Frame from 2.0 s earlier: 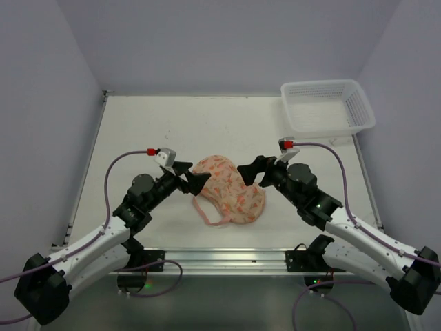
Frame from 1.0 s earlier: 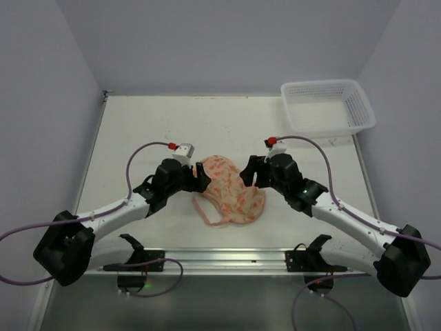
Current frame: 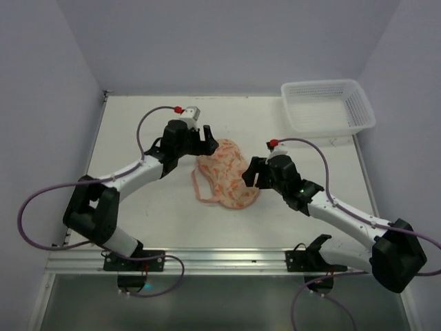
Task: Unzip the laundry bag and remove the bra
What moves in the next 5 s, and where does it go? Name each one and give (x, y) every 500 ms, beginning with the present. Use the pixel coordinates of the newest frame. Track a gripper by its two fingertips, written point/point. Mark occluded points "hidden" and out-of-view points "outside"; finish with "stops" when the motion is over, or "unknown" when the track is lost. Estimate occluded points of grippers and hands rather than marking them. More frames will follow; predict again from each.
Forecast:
peach floral laundry bag: (227, 174) (228, 174) (228, 172) (228, 171) (231, 174) (234, 173) stops
robot's left gripper: (201, 144)/(218, 146) (198, 175)/(213, 176) (205, 171)/(219, 171) (202, 154)/(217, 155) (203, 171)/(218, 173) (204, 180)/(218, 181) (204, 180)/(219, 181) (205, 180)/(219, 181) (213, 175)/(223, 178) (222, 204)/(229, 208) (226, 205)/(236, 208)
robot's right gripper: (243, 175)/(258, 174) (241, 162)/(252, 163) (243, 174)/(253, 176) (232, 189)/(242, 191) (247, 176)/(257, 180) (246, 181)/(254, 186) (244, 184)/(250, 188) (244, 185)/(244, 185) (245, 183)/(246, 183) (245, 185)/(245, 185) (243, 187)/(244, 187)

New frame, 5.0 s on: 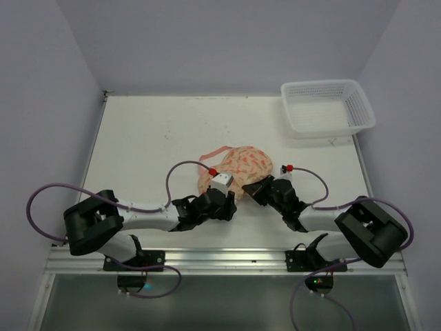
robot's left gripper: (226, 205)/(236, 208) (227, 209)/(235, 211) (228, 213)/(236, 215) (225, 212)/(235, 213) (226, 210)/(234, 211) (230, 210)/(230, 210) (227, 209)/(227, 209) (219, 213)/(219, 213) (221, 215)/(221, 215) (224, 215)/(224, 215) (227, 214)/(227, 214)
robot's right gripper: (243, 187)/(244, 187) (243, 187)/(244, 187) (243, 187)/(243, 187) (243, 190)/(244, 190) (244, 191)/(244, 191) (242, 191)/(242, 192) (244, 191)/(244, 191) (248, 190)/(249, 190) (242, 190)/(249, 193) (233, 201)/(242, 206) (230, 203)/(238, 208)

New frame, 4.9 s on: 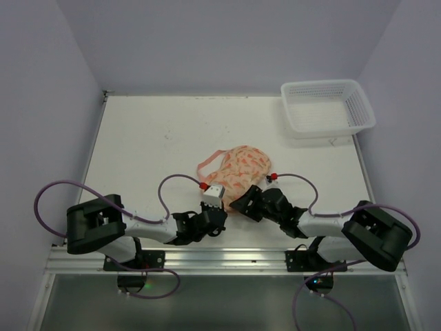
robot's left gripper: (226, 214)/(226, 214) (227, 213)/(227, 213) (223, 210)/(223, 210) (223, 210)/(223, 210) (229, 212)/(229, 212) (233, 210)/(233, 210) (233, 209)/(233, 209) (226, 205)/(226, 205) (225, 203)/(225, 203) (223, 207)/(223, 207) (229, 204)/(229, 204)
robot's right gripper: (230, 204)/(239, 209) (235, 203)/(235, 203) (239, 198)/(239, 198) (246, 196)/(248, 196) (237, 198)/(247, 203) (233, 202)/(242, 209) (240, 199)/(240, 199) (247, 196)/(248, 196) (256, 194)/(256, 194) (249, 193)/(258, 198) (239, 196)/(249, 205)

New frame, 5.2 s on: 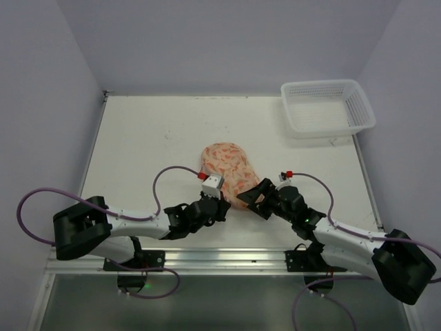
peach floral laundry bag: (230, 177) (227, 179) (224, 184) (224, 182) (227, 180) (228, 179) (225, 178) (222, 179) stops
robot's left gripper: (230, 204)/(230, 204) (225, 210)/(225, 210) (216, 217)/(216, 217) (224, 206)/(224, 206) (225, 207)/(225, 207) (227, 206)/(227, 206) stops
robot's right gripper: (238, 196)/(247, 205) (243, 189)/(252, 193) (228, 187)/(242, 187) (230, 208)/(243, 215) (229, 200)/(238, 211) (225, 204)/(234, 215) (238, 200)/(239, 203) (238, 198)/(241, 203) (236, 195)/(243, 205) (233, 202)/(241, 213) (236, 200)/(236, 201)

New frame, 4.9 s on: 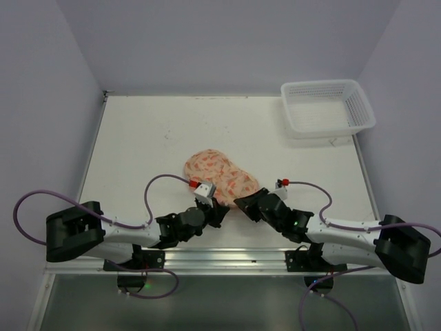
peach floral laundry bag: (220, 179) (228, 183) (229, 184) (231, 185) (231, 187) (230, 186) (231, 184) (233, 183) (233, 183) (240, 181) (242, 181)
robot's left gripper: (229, 207)/(229, 207) (220, 204)/(220, 204) (213, 202)/(213, 202) (201, 200)/(201, 200) (202, 202)/(202, 202) (211, 208)/(211, 208) (219, 208)/(219, 208) (221, 208)/(221, 208) (221, 208)/(221, 208) (215, 206)/(215, 206) (212, 204)/(212, 204)
robot's right gripper: (236, 200)/(237, 201) (251, 196)/(251, 196) (259, 196)/(259, 197) (265, 193)/(265, 194) (266, 189)/(266, 190) (247, 183)/(258, 190) (227, 200)/(239, 210) (223, 195)/(232, 205) (225, 197)/(225, 197) (239, 194)/(239, 194) (243, 194)/(243, 194)

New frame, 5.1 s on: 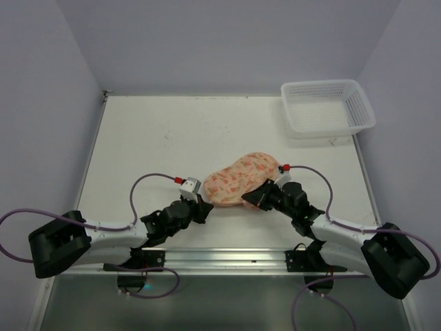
peach floral laundry bag: (242, 181) (243, 184) (250, 181) (252, 180) (252, 180) (252, 180) (257, 181) (258, 182) (253, 183) (256, 184) (258, 182)
robot's left gripper: (212, 205)/(212, 205) (214, 210)/(214, 210) (226, 210)/(226, 210) (228, 211)/(228, 211) (229, 211)/(229, 211) (230, 211)/(230, 211) (224, 205)/(224, 205) (220, 201)/(220, 201) (221, 208)/(221, 208) (229, 211)/(229, 211) (232, 208)/(232, 208)
robot's right gripper: (243, 195)/(244, 196) (247, 190)/(254, 196) (236, 211)/(246, 222) (235, 206)/(242, 217) (234, 202)/(241, 212) (235, 204)/(235, 204) (247, 201)/(247, 201) (249, 202)/(249, 202) (249, 207)/(255, 212) (244, 210)/(253, 219) (237, 209)/(246, 221)

